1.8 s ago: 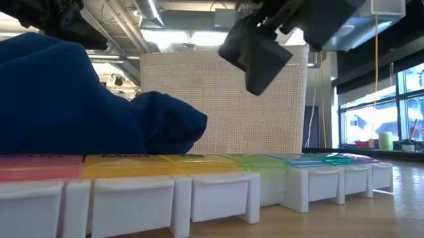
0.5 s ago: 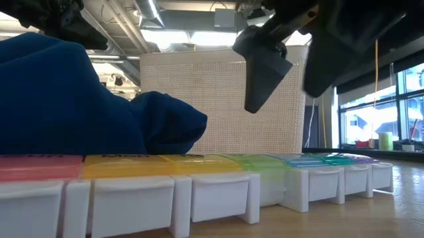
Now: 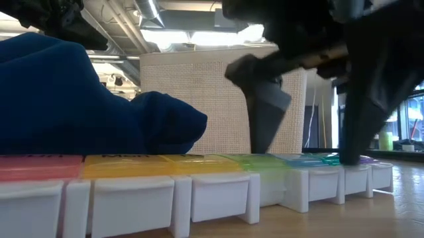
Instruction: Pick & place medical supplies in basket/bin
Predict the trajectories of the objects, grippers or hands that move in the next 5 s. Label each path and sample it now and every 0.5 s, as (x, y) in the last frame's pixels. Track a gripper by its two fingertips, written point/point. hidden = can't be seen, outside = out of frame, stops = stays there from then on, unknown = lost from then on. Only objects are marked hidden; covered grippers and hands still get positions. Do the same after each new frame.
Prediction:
rainbow weekly pill organizer: (192, 189) (192, 168) (191, 146) (198, 52) hidden hidden hidden hidden hidden hidden hidden
white perforated basket: (224, 103) (224, 103) (224, 103) (224, 103) (224, 103) (224, 103) (224, 103) (224, 103) (226, 103) (231, 104) (234, 104)
robot's right gripper: (343, 157)/(261, 152) (342, 199)/(272, 182) (330, 187)/(279, 178) (316, 68)/(276, 90) outside outside/(251, 9) (248, 38)/(254, 42) (243, 66)/(246, 67) (235, 100)/(237, 98) (240, 112)/(242, 109) (237, 112)/(239, 109)

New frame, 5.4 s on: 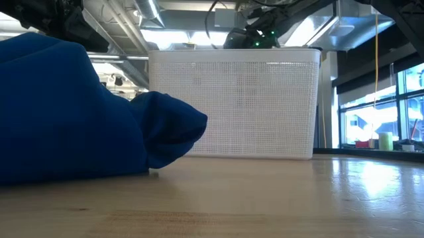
robot's left gripper: (109, 51)/(109, 46) (119, 21)/(120, 16) outside (124, 10)/(124, 7) (111, 30)/(112, 28) (109, 49)/(109, 47) (113, 71)/(113, 69) (112, 80)/(113, 79) stops
robot's right gripper: (237, 112)/(239, 108) (229, 76)/(237, 69) outside/(235, 8) outside outside/(318, 1) outside/(333, 10) outside/(341, 18) (358, 28)/(333, 57) (364, 31)/(335, 60) stops

